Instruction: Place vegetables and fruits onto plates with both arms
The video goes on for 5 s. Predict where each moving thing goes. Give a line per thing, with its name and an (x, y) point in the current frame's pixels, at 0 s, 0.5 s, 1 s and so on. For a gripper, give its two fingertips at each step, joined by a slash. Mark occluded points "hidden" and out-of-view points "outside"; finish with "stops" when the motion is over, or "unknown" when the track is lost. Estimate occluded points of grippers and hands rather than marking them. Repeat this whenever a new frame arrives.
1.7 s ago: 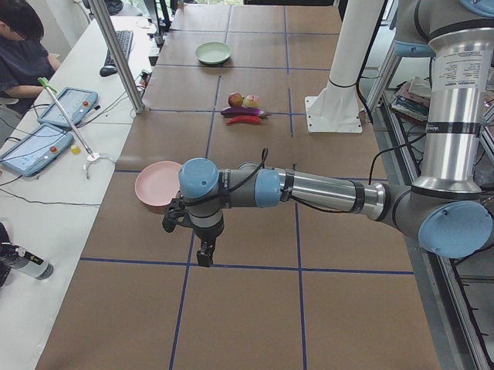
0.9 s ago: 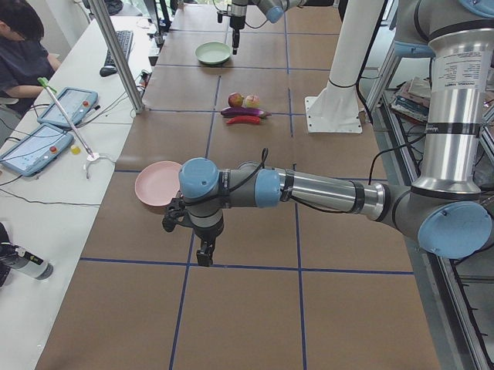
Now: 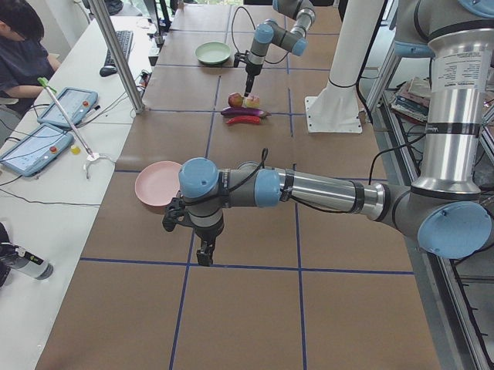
yellow-pink peach: (251, 102) (250, 100) (249, 99) (245, 93) (227, 62) (222, 46) (221, 43) (222, 47) stops
robot's right gripper: (245, 98)/(247, 87) (249, 104)/(250, 94) (253, 107)/(253, 96) (246, 98)/(247, 90) (227, 64)/(227, 59) (220, 41)/(218, 35) (222, 45)/(219, 40) (223, 49)/(221, 44) (221, 47)/(217, 40) (218, 63)/(216, 55) (221, 96)/(222, 86)

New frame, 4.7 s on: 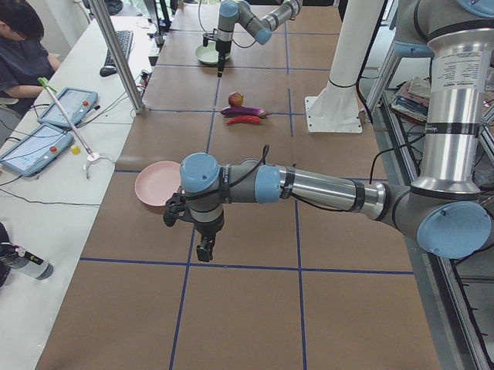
round red fruit: (235, 99) (235, 99) (235, 99) (235, 99) (235, 100) (235, 100) (232, 95) (224, 77) (216, 60) (212, 51) (215, 54)
robot's right gripper: (219, 78)/(219, 70) (224, 101)/(223, 90) (232, 100)/(226, 90) (236, 102)/(229, 92) (239, 105)/(232, 94) (239, 105)/(233, 95) (236, 102)/(231, 94) (212, 73)/(209, 65) (208, 49)/(205, 43) (215, 56)/(211, 50) (215, 56)/(211, 48)

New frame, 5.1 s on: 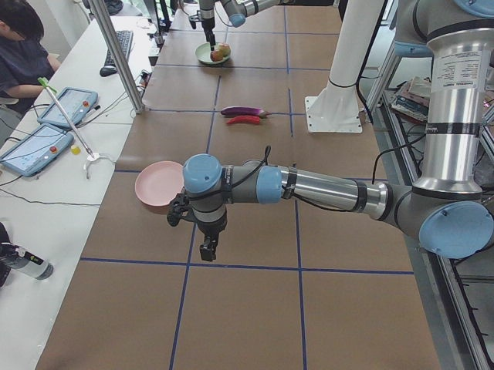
purple eggplant: (245, 112) (245, 112) (245, 112) (245, 112) (245, 112) (245, 112) (245, 112) (245, 112) (226, 116) (205, 120) (180, 141)
robot's left gripper: (212, 257)/(221, 230) (209, 241)/(220, 217) (197, 220)/(210, 198) (210, 175)/(220, 155) (237, 135)/(241, 120) (245, 111)/(246, 99) (245, 111)/(245, 100) (246, 116)/(246, 106) (241, 113)/(241, 108) (215, 114)/(215, 109) (169, 153)/(170, 148)
robot's right gripper: (212, 51)/(207, 43) (213, 25)/(210, 17) (235, 6)/outside outside stops

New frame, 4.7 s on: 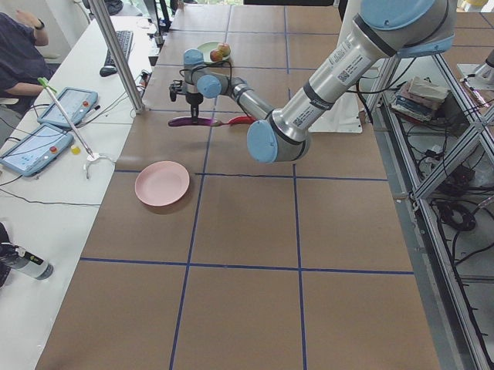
purple eggplant: (195, 122) (168, 155) (158, 170) stops
red chili pepper: (244, 119) (244, 119) (244, 119) (244, 119) (244, 119) (244, 119) (244, 119) (236, 121) (224, 122) (201, 141) (174, 166)
robot's left gripper: (194, 127)/(194, 122) (159, 168)/(161, 163) (156, 170)/(161, 160) (178, 146)/(182, 131) (223, 127)/(224, 114) (244, 123)/(245, 112) (252, 124)/(253, 115) (254, 124)/(255, 116) (240, 121)/(241, 118) (198, 138)/(198, 134) (162, 175)/(164, 172)

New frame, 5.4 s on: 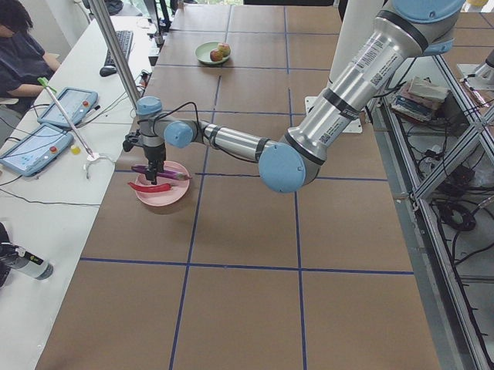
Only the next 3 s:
robot's left gripper: (156, 184)/(161, 174) (152, 198)/(163, 180) (145, 235)/(161, 211) (181, 277)/(193, 249) (214, 297)/(225, 269) (227, 287)/(236, 259) (225, 283)/(235, 255)

